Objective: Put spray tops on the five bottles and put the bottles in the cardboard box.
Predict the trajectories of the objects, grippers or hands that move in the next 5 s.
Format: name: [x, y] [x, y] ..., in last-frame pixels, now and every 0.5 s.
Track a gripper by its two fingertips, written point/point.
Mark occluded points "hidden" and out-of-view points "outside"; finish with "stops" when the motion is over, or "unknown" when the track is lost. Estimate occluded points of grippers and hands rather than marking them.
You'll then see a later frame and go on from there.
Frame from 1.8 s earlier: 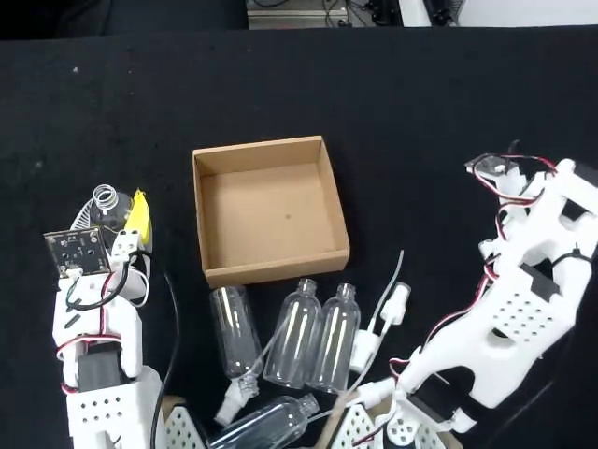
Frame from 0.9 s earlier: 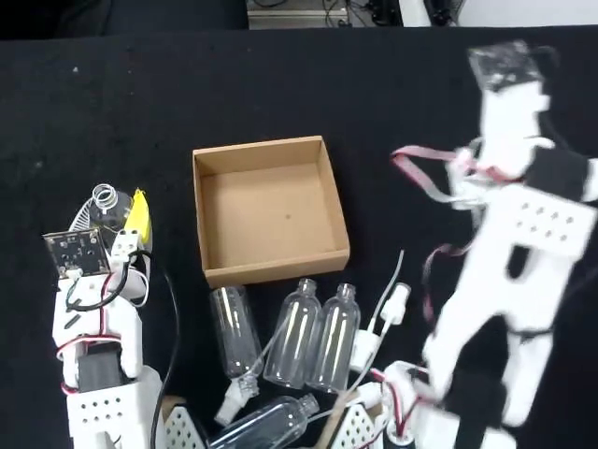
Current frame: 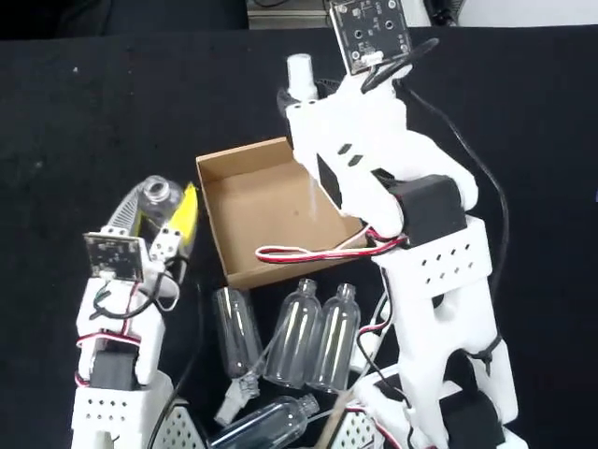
clear plastic bottle: [163, 207] [199, 202] [205, 206] stops
white spray top: [303, 88] [259, 64] [208, 85] [198, 82] [191, 93] [193, 110] [198, 108] [203, 106] [205, 125] [201, 175] [200, 186]
left gripper: [143, 182]/[192, 183] [183, 173]/[231, 183] [192, 175]/[238, 185] stops
right gripper: [281, 92]/[317, 82] [235, 66]/[272, 51] [181, 90]/[222, 67] [171, 86]/[212, 64] [166, 95]/[205, 74] [169, 112]/[204, 92] [175, 110]/[211, 90] [180, 108]/[218, 89] [185, 121]/[221, 101] [189, 157]/[221, 133] [309, 156]/[340, 144]

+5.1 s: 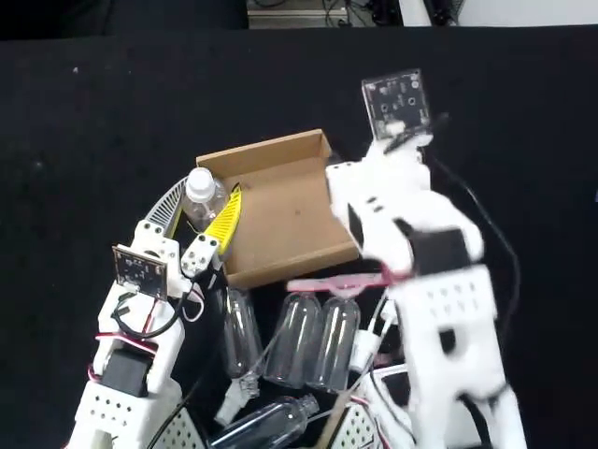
cardboard box: [278, 209] [276, 209] [274, 210] [269, 208] [257, 207] [265, 209] [269, 212] [261, 214] stops
right gripper: [329, 154]/[360, 145] [334, 180]/[361, 174] [340, 206]/[362, 202] [338, 210]/[359, 206] [327, 212]/[345, 209] [337, 214]/[356, 212] [341, 209]/[363, 207] [328, 198]/[352, 194] [320, 193]/[343, 189] [324, 195]/[344, 191] [329, 197]/[349, 193]

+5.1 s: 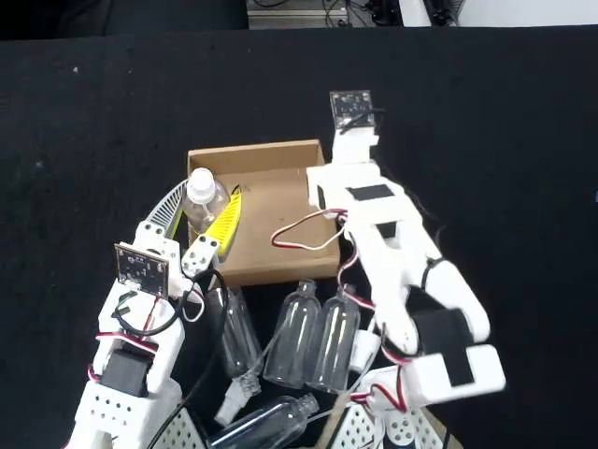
clear plastic bottle: [206, 208] [205, 206] [198, 184] [211, 173] [209, 168] [215, 167] [208, 171] stops
white spray top: [201, 186] [199, 185] [191, 168] [208, 147] [205, 138] [210, 138] [202, 137] stops
left gripper: [192, 178]/[239, 186] [190, 176]/[238, 184] [179, 154]/[229, 159] [195, 145]/[238, 151] [192, 141]/[233, 145] [197, 144]/[244, 152] [181, 141]/[243, 153] [172, 147]/[246, 165] [145, 180]/[233, 201] [129, 234]/[230, 255] [140, 287]/[238, 313]
right gripper: [330, 197]/[350, 194] [336, 191]/[360, 188] [377, 193]/[400, 193] stops

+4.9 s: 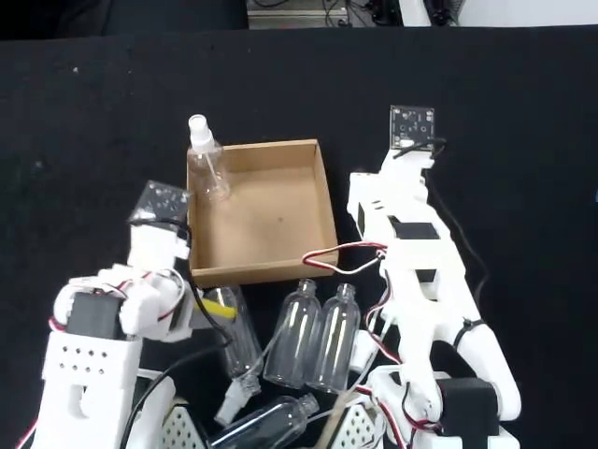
clear plastic bottle: [235, 336] [229, 342] [217, 351] [207, 352] [203, 353] stops
left gripper: [138, 285]/[236, 313] [141, 295]/[238, 314] [138, 299]/[220, 324] [132, 299]/[183, 346] [170, 312]/[196, 378] [181, 316]/[201, 387] [178, 316]/[207, 382] [176, 316]/[210, 376] [187, 315]/[215, 377] [198, 315]/[220, 378] [208, 317]/[222, 383]
right gripper: [377, 197]/[401, 197] [377, 197]/[401, 197] [377, 197]/[401, 197] [377, 197]/[401, 197] [383, 197]/[407, 198] [385, 197]/[408, 198] [389, 196]/[412, 197] [397, 199]/[420, 201] [414, 206]/[437, 210] [432, 212]/[455, 218] [439, 216]/[461, 223]

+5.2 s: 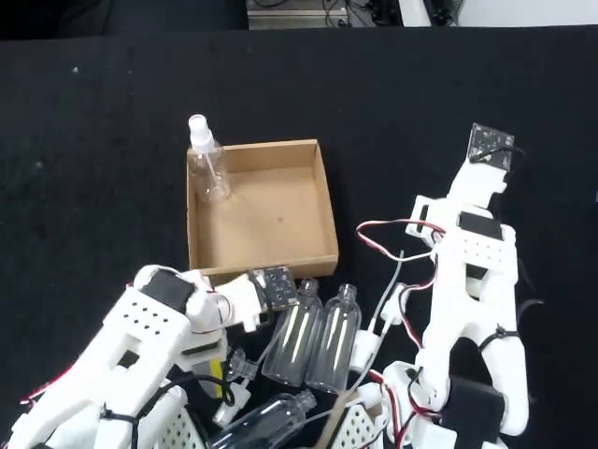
clear plastic bottle: [202, 354] [203, 353] [207, 345] [207, 339] [206, 332] [206, 326] [134, 265] [51, 198] [39, 205] [37, 212] [33, 265]
left gripper: [211, 318]/[221, 386] [211, 327]/[221, 381] [207, 324]/[214, 369] [205, 318]/[212, 363] [202, 312]/[210, 357] [199, 306]/[207, 352] [128, 262]/[153, 285] [47, 213]/[90, 210] [32, 226]/[74, 206] [31, 228]/[72, 208] [18, 277]/[55, 251]

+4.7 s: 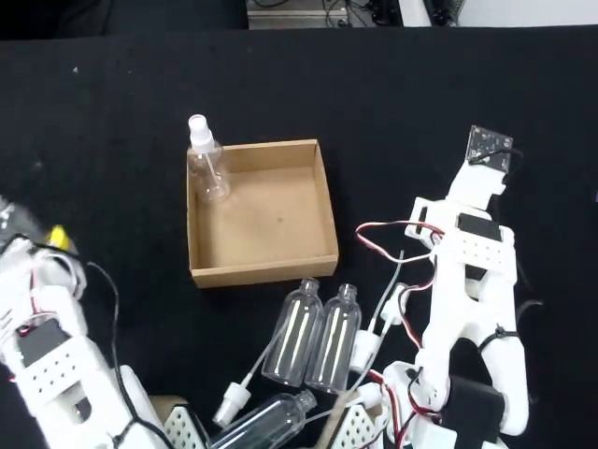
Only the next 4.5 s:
clear plastic bottle: [23, 236] [39, 285] [50, 302] [58, 298] [58, 301] [50, 307] [46, 307] [44, 305] [74, 283] [105, 269]
left gripper: [19, 249]/[58, 226] [17, 296]/[53, 268] [19, 306]/[54, 274] [23, 297]/[61, 262] [24, 302]/[74, 265] [20, 298]/[64, 268] [19, 300]/[79, 274] [20, 303]/[73, 281] [45, 272]/[90, 253] [76, 255]/[117, 229]
right gripper: [437, 219]/[460, 225] [437, 219]/[460, 225] [437, 219]/[460, 225] [437, 219]/[460, 226] [437, 220]/[460, 227] [436, 221]/[459, 227] [436, 221]/[459, 227] [436, 221]/[459, 227] [439, 222]/[461, 227] [411, 251]/[433, 252]

